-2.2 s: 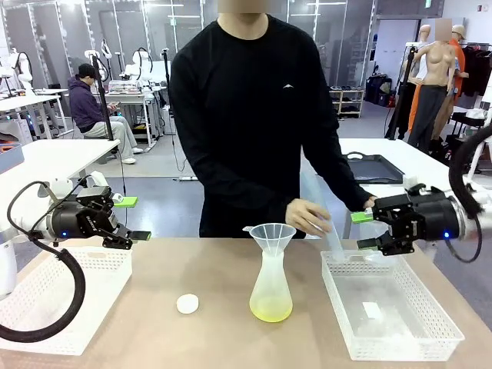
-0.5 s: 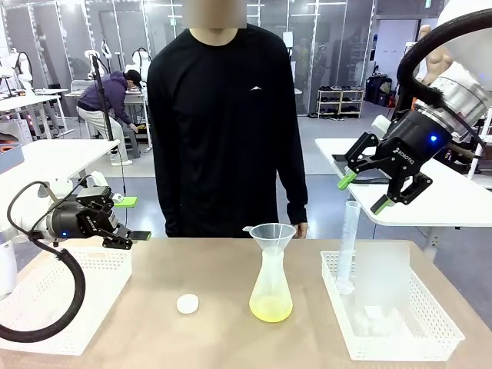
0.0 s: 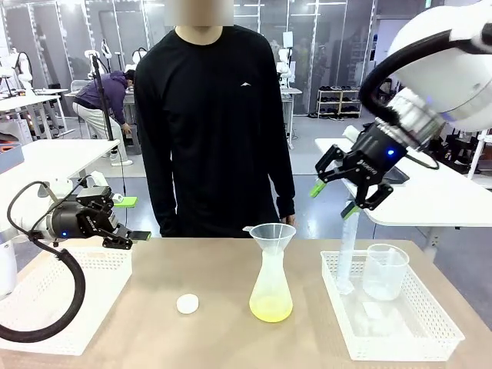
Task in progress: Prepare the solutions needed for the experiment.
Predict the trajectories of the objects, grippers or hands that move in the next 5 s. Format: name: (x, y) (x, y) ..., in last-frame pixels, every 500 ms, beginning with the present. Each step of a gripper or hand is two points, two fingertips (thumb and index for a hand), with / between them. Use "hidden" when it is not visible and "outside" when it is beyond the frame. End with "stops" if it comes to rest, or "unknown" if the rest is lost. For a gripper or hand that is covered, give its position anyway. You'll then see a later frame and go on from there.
conical flask with yellow liquid: (271, 287) (271, 287) (271, 287) (271, 287) (271, 287) (271, 286) (270, 286) (269, 287) (266, 289) (264, 290) (261, 291)
clear plastic funnel: (272, 244) (272, 244) (272, 244) (272, 244) (271, 243) (268, 240) (268, 238) (270, 235) (276, 221) (281, 206) (294, 200)
robot's right gripper: (343, 216)/(314, 195) (313, 225)/(286, 205) (300, 231)/(274, 212) (297, 241)/(270, 222) (287, 241)/(272, 230) (279, 237)/(277, 236) (280, 239)/(279, 238) (283, 239)/(282, 238) (292, 220)/(291, 219) (294, 205)/(293, 204) (305, 198)/(304, 197)

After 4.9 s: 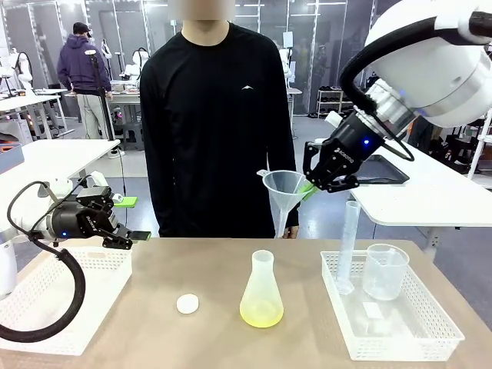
conical flask with yellow liquid: (261, 291) (261, 291) (261, 291) (261, 291) (261, 291) (261, 291) (259, 284) (256, 275) (253, 264) (251, 247) (252, 232)
clear plastic funnel: (286, 194) (325, 220) (363, 245) (384, 269) (379, 291) (373, 312) (373, 318) stops
hand on the left: outside outside outside outside outside (262, 251)/(264, 278) (260, 243)/(264, 269) (257, 234)/(263, 257) (252, 224)/(257, 246) (238, 208)/(233, 239) (201, 297)/(194, 314)
hand on the right: (285, 235)/(291, 239) (284, 235)/(290, 239) (282, 235)/(289, 239) (284, 235)/(290, 239) (290, 234)/(294, 238) (296, 233)/(297, 238) (298, 230)/(299, 235) (300, 227)/(300, 232) (295, 223)/(296, 230) (270, 220)/(270, 230) (259, 211)/(260, 223)
robot's right gripper: (300, 197)/(299, 196) (341, 224)/(340, 223) (392, 262)/(390, 261) (409, 268)/(408, 267) (405, 275)/(404, 273) (405, 285)/(390, 273) (402, 282)/(384, 267) (413, 284)/(381, 258) (413, 285)/(381, 259) (388, 258)/(364, 230) (355, 226)/(345, 194)

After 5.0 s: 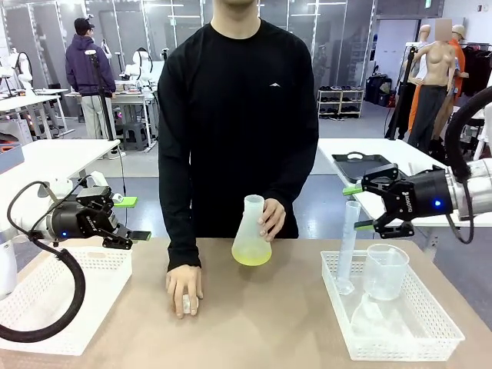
conical flask with yellow liquid: (252, 232) (250, 231) (250, 232) (252, 235) (251, 242) (240, 270) (231, 292) stops
white screw cap: (188, 304) (233, 227) (252, 199) (253, 203) (252, 212) (240, 238) (231, 258) stops
hand on the left: (201, 297)/(194, 314) (234, 220)/(235, 235) (248, 192)/(252, 206) (250, 196)/(253, 210) (250, 204)/(250, 219) (245, 230)/(234, 245) (231, 245)/(213, 257) (189, 221)/(181, 226) outside outside (263, 218)/(258, 227)
hand on the right: (259, 211)/(260, 223) (257, 208)/(257, 221) (257, 209)/(257, 222) (258, 212)/(259, 225) (263, 215)/(265, 228) (282, 224)/(284, 232) (295, 232)/(299, 236) (288, 234)/(292, 237) (282, 228)/(284, 233) (287, 222)/(287, 227) (302, 210)/(299, 212)
robot's left gripper: (137, 206)/(150, 235) (137, 206)/(150, 235) (137, 206)/(150, 235) (137, 206)/(150, 235) (137, 206)/(150, 235) (137, 206)/(150, 235) (137, 206)/(150, 235) (137, 206)/(150, 235) (135, 202)/(147, 231) (114, 197)/(118, 209) (102, 206)/(106, 205)
robot's right gripper: (355, 226)/(345, 194) (345, 230)/(344, 200) (348, 226)/(353, 195) stops

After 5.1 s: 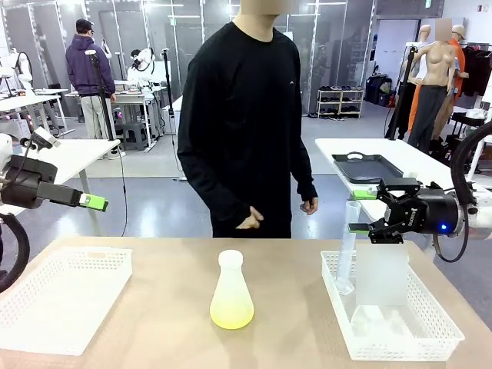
clear plastic funnel: (374, 321) (374, 321) (374, 321) (369, 294) (357, 227) (354, 179) (362, 164) (367, 165) (372, 167) stops
clear graduated cylinder: (348, 248) (348, 248) (348, 248) (344, 230) (334, 185) (331, 151) (339, 137) (345, 141) (351, 144) stops
clear plastic beaker: (385, 272) (385, 272) (385, 272) (379, 252) (363, 203) (354, 166) (358, 150) (363, 152) (369, 155) stops
white perforated basket: (387, 307) (387, 307) (386, 307) (378, 283) (360, 222) (351, 178) (357, 161) (363, 162) (368, 164) stops
hand on the left: (263, 218)/(258, 227) (306, 232)/(305, 241) (371, 307)/(380, 320) (385, 303)/(395, 318) (365, 234)/(370, 246) (356, 181)/(357, 192) (364, 160)/(363, 170) (370, 162)/(369, 172) (376, 165)/(375, 173) stops
hand on the right: (306, 208)/(302, 209) (312, 204)/(311, 208) (332, 227)/(334, 232) (335, 232)/(353, 234) (334, 191)/(344, 194) (333, 159)/(341, 162) (334, 145)/(344, 146) outside outside outside outside
robot's left gripper: (104, 205)/(107, 206) (108, 204)/(113, 195) (115, 199)/(127, 173) (100, 216)/(106, 191) (110, 217)/(115, 192) (142, 214)/(147, 188) (142, 214)/(147, 187) (166, 220)/(175, 196) (164, 218)/(173, 194) (177, 213)/(186, 188) (209, 221)/(216, 195)

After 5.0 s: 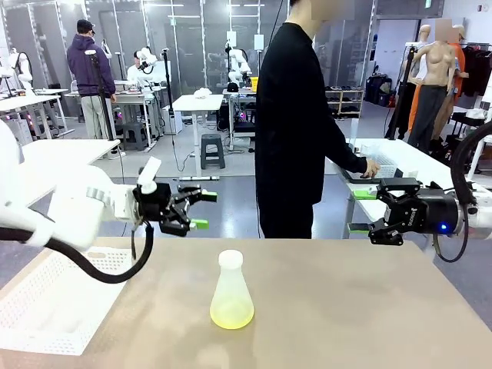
conical flask with yellow liquid: (231, 292) (231, 292) (231, 292) (231, 292) (231, 292) (231, 292) (231, 292) (232, 291) (233, 288) (234, 269) (212, 242)
white screw cap: (231, 258) (231, 258) (231, 258) (231, 258) (231, 258) (231, 258) (231, 258) (233, 257) (233, 254) (232, 233) (210, 204)
hand on the left: (378, 165)/(377, 174) (382, 165)/(378, 175) (389, 164)/(381, 175) (387, 166)/(379, 177) (384, 166)/(378, 176) stops
robot's left gripper: (209, 221)/(216, 195) (215, 247)/(224, 221) (211, 267)/(227, 241) (211, 270)/(228, 245) (214, 273)/(231, 248) (229, 285)/(247, 262) (236, 285)/(254, 264) (244, 280)/(253, 269) (251, 275)/(253, 273) (253, 256)/(258, 251) (239, 222)/(244, 218)

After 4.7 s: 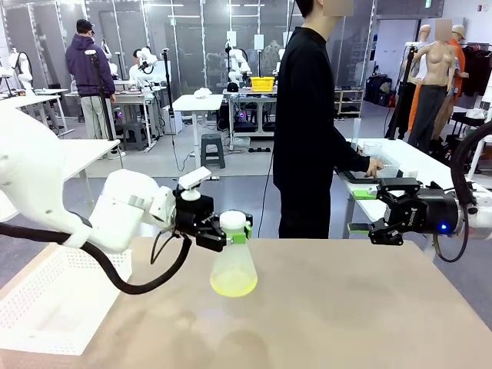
conical flask with yellow liquid: (234, 257) (197, 231) (107, 232) (29, 251) (20, 263) (36, 265) (48, 273) (55, 277) (59, 279) (62, 281) (65, 283)
white screw cap: (233, 220) (195, 193) (100, 194) (11, 213) (4, 226) (18, 231) (34, 240) (42, 245) (47, 248) (51, 250) (55, 252)
robot's left gripper: (253, 241)/(258, 236) (212, 215)/(218, 210) (124, 215)/(131, 209) (38, 229)/(45, 223) (31, 242)/(37, 235) (49, 243)/(53, 237) (63, 251)/(67, 245) (69, 254)/(73, 248) (73, 259)/(77, 253) (80, 263)/(83, 257) (75, 268)/(84, 254)

